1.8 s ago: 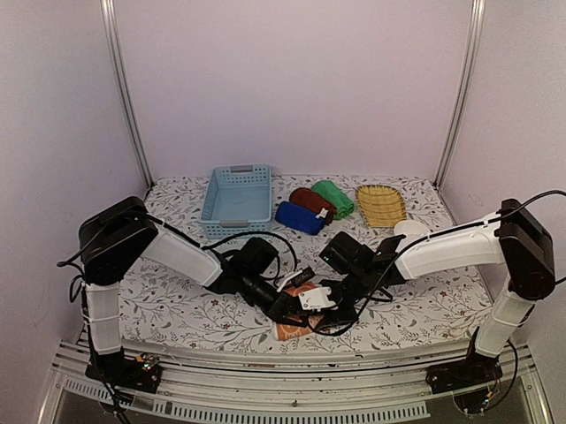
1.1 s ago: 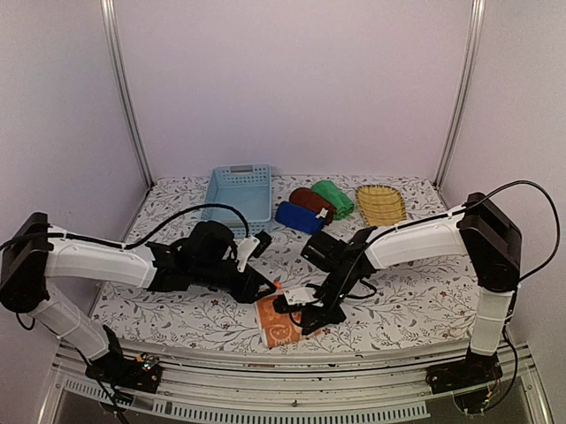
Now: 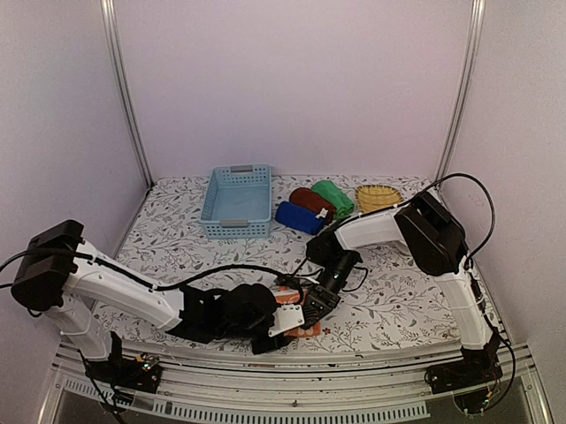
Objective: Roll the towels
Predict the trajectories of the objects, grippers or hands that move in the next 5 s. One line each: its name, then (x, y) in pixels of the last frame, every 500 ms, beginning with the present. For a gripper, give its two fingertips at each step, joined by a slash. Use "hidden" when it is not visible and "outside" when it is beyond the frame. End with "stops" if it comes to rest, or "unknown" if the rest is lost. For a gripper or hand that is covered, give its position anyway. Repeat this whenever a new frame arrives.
orange patterned towel: (290, 315) (292, 314) (292, 314) (298, 318) (301, 318) (301, 318) (295, 320) (286, 321) (288, 320) (293, 320) (302, 320)
robot's left gripper: (290, 319)/(294, 338) (292, 326)/(293, 333) (289, 329)/(290, 335) (293, 330)/(295, 334) (301, 327)/(303, 329) (299, 326)/(301, 327) (290, 319)/(296, 324) (260, 304)/(269, 320) (278, 319)/(284, 342) (286, 319)/(288, 339) (293, 323)/(294, 331)
robot's right gripper: (305, 329)/(305, 329) (306, 323)/(305, 321) (300, 312)/(301, 310) (308, 296)/(309, 293) (345, 286)/(342, 270) (316, 331)/(311, 311) (306, 328)/(304, 324) (299, 328)/(298, 326) (300, 328)/(300, 327) (303, 329)/(303, 328) (311, 321)/(311, 320)

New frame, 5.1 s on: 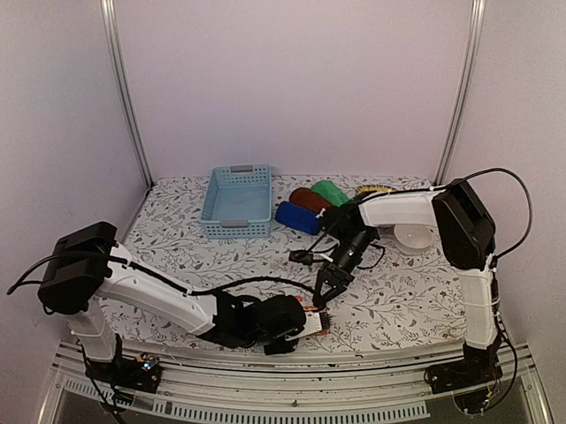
orange patterned towel: (305, 320) (310, 318) (308, 321) (306, 323) (298, 323) (300, 324) (306, 324) (312, 320) (317, 319) (322, 318) (329, 316)
robot's left gripper: (295, 324)/(296, 332) (304, 325)/(306, 330) (302, 324)/(305, 327) (302, 326)/(304, 328) (296, 322)/(301, 327) (260, 301)/(270, 313) (295, 311)/(301, 332) (305, 314)/(308, 333) (311, 313)/(313, 331) (312, 319)/(314, 341) (315, 315)/(317, 329)
robot's right gripper: (317, 306)/(316, 303) (344, 271)/(341, 263) (343, 315)/(339, 297) (323, 327)/(318, 306) (317, 328)/(315, 320) (314, 329)/(312, 325) (315, 325)/(314, 325) (319, 318)/(318, 319) (321, 317)/(321, 319) stops

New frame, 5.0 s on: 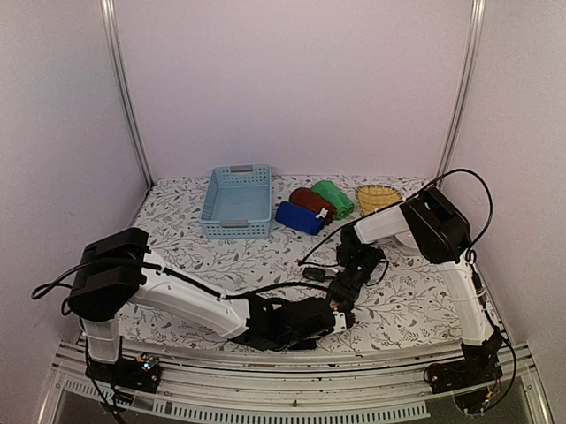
orange patterned towel: (329, 316) (316, 306) (289, 243) (254, 182) (248, 183) hidden hidden hidden hidden (246, 183) hidden
robot's left gripper: (315, 315)/(316, 326) (303, 298)/(305, 305) (273, 241)/(275, 247) (233, 170)/(235, 174) (237, 182)/(238, 185) (243, 188)/(244, 191) (241, 183)/(245, 196) (241, 180)/(245, 198) (239, 179)/(244, 200) (238, 150)/(244, 173) (258, 165)/(269, 185)
robot's right gripper: (324, 316)/(324, 318) (344, 254)/(340, 251) (371, 276)/(371, 264) (372, 276)/(374, 262) (369, 282)/(371, 269) (368, 288)/(370, 277) (367, 291)/(369, 280) (368, 293)/(370, 282) (368, 293)/(370, 282) (369, 288)/(370, 277) (374, 249)/(378, 235)

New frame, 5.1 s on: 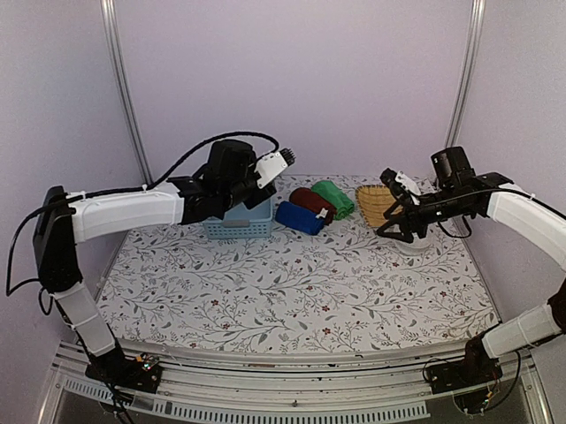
green towel: (333, 199) (333, 199) (333, 199) (333, 199) (341, 170) (315, 204) (299, 267) (288, 314) (291, 314) (292, 305) (297, 277)
robot's left gripper: (259, 165)/(271, 183) (259, 214)/(275, 225) (271, 247)/(287, 256) (277, 259)/(293, 270) (273, 260)/(289, 270) (257, 247)/(276, 256) (238, 246)/(257, 254) (259, 288)/(272, 300) (300, 327)/(307, 340) (283, 313)/(285, 315) (213, 232)/(234, 248)
robot's right gripper: (378, 233)/(385, 216) (359, 204)/(366, 196) (343, 206)/(351, 203) (337, 207)/(342, 205) (339, 164)/(339, 164) (327, 134)/(327, 134) (315, 210)/(315, 203) (335, 263)/(338, 256) (320, 279)/(324, 270) (318, 263)/(318, 262) (349, 177)/(349, 177)

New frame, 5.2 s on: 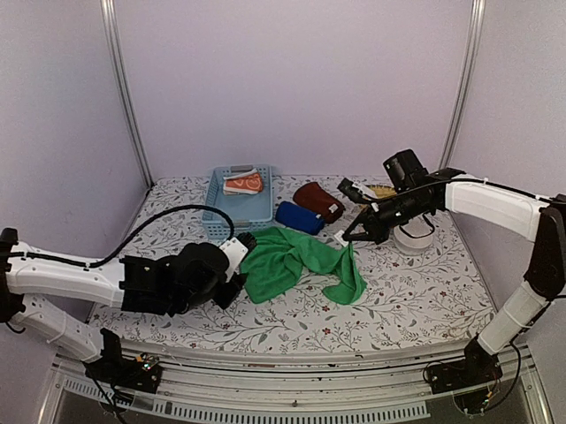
green towel: (299, 263) (297, 263) (297, 264) (296, 274) (295, 281) stops
robot's left gripper: (232, 262)/(246, 274) (206, 261)/(220, 263) (267, 273)/(267, 273) (260, 319)/(260, 319) (204, 271)/(216, 270) (201, 252)/(213, 251) (208, 244)/(221, 246) (215, 247)/(226, 250) (216, 251)/(228, 255) (219, 252)/(228, 255) (226, 254)/(227, 254)
robot's right gripper: (345, 235)/(345, 235) (349, 243)/(350, 243) (356, 239)/(356, 239) (377, 223)/(377, 223) (389, 216)/(390, 215) (385, 225)/(385, 224) (384, 225)/(384, 225) stops

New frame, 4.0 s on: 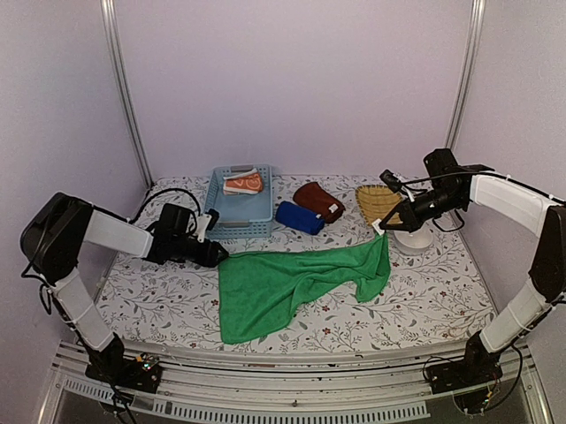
green towel: (295, 283) (295, 281) (295, 280) (296, 262) (296, 215) (292, 250) (300, 302) (298, 303) (295, 301) stops
robot's left gripper: (215, 251)/(227, 255) (219, 251)/(229, 254) (226, 254)/(227, 254) (216, 217)/(216, 217) (176, 175)/(176, 175) (140, 192)/(140, 192) (190, 233)/(190, 233) (190, 237)/(202, 235) (210, 261)/(212, 261) (211, 271)/(211, 271) (210, 261)/(210, 261)
robot's right gripper: (381, 226)/(381, 226) (380, 227)/(380, 227) (380, 227)/(380, 227) (403, 190)/(403, 190) (418, 167)/(418, 167) (452, 185)/(452, 185) (410, 224)/(411, 223) (389, 210)/(395, 208) (389, 261)/(392, 253) (393, 310)/(393, 301) (397, 328)/(396, 320)

